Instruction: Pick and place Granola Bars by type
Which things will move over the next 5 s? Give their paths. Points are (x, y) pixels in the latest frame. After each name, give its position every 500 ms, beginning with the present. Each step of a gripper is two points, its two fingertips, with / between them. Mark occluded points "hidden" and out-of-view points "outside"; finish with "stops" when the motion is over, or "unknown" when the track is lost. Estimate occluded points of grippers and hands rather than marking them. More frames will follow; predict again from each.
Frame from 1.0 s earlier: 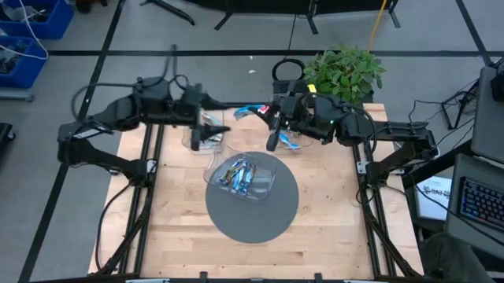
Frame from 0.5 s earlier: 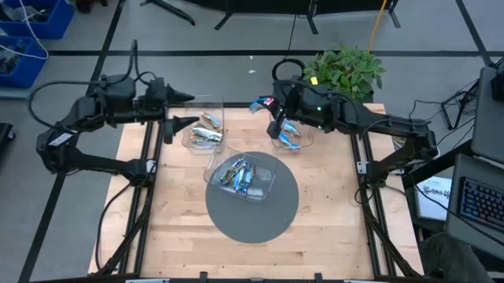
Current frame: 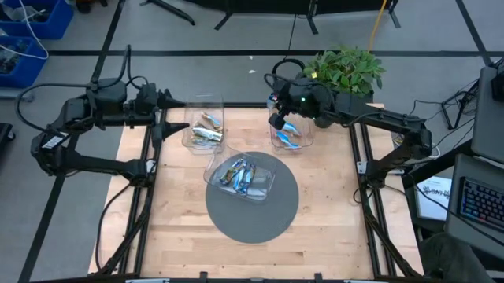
blue and red granola bar: (275, 101) hidden hidden (286, 130) (287, 131) (287, 133) hidden (287, 133) stops
robot's left gripper: (186, 104)/(189, 123) (185, 112)/(184, 133) (190, 122)/(188, 141) (192, 130)/(191, 147) (194, 133)/(192, 151) (194, 136)/(193, 154) (195, 148)/(191, 165) (191, 154)/(186, 172) (191, 159)/(183, 177) (195, 164)/(188, 181) (199, 168)/(193, 184)
robot's right gripper: (270, 95)/(271, 94) (275, 105)/(276, 105) (283, 119)/(284, 118) (290, 127)/(290, 126) (286, 126)/(290, 121) (279, 124)/(286, 116) (266, 128)/(272, 118) (256, 156)/(262, 145) (260, 184)/(265, 171) (284, 187)/(287, 175) (300, 176)/(302, 166)

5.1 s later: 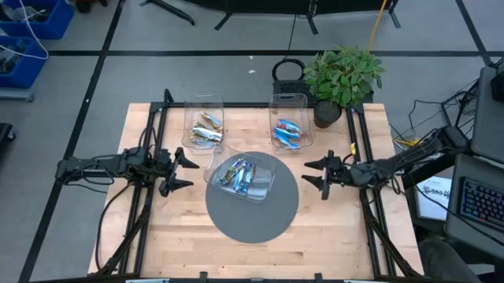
robot's left gripper: (199, 168)/(193, 184) (200, 168)/(194, 184) (200, 164)/(196, 180) (200, 165)/(195, 181) (198, 157)/(195, 171) (196, 145)/(197, 159) stops
robot's right gripper: (302, 174)/(304, 164) (305, 171)/(307, 161) (306, 168)/(308, 159) (309, 164)/(311, 154) (312, 163)/(314, 153) (316, 150)/(322, 142) stops

